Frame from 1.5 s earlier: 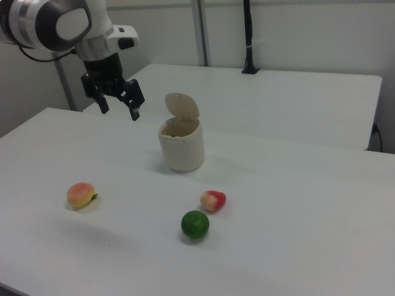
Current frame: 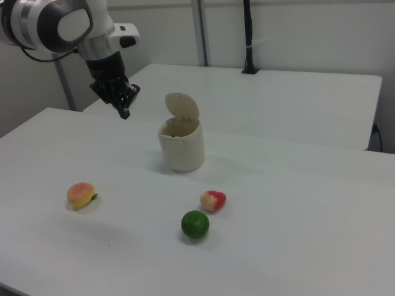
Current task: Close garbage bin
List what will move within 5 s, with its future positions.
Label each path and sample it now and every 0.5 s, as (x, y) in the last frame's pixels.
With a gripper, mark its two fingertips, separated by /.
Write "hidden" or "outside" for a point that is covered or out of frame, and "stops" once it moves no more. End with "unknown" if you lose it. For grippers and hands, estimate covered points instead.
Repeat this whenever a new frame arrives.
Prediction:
cream bin lid: (182, 107) (182, 107) (182, 107) (182, 107) (182, 107) (182, 107) (182, 107) (182, 108) (180, 111) (179, 118) (179, 124)
gripper: (129, 118)/(127, 118) (137, 110)/(137, 110) (157, 88)/(157, 88) (171, 84)/(171, 84) (182, 78)/(182, 78) (189, 86)/(188, 85) (187, 90)/(187, 90) (189, 91)/(188, 91) (182, 101)/(182, 101) (177, 113)/(177, 113) (174, 128)/(174, 128)

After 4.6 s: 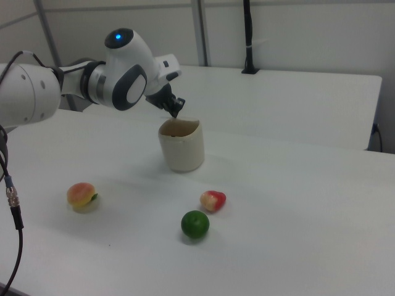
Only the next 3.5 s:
cream bin lid: (179, 118) (179, 125) stops
gripper: (177, 116)/(177, 116) (174, 128)/(174, 128) (174, 132)/(174, 132) (174, 133)/(174, 133) (170, 127)/(170, 127) (154, 118)/(140, 114) (134, 112)/(109, 104) (120, 109)/(94, 100)

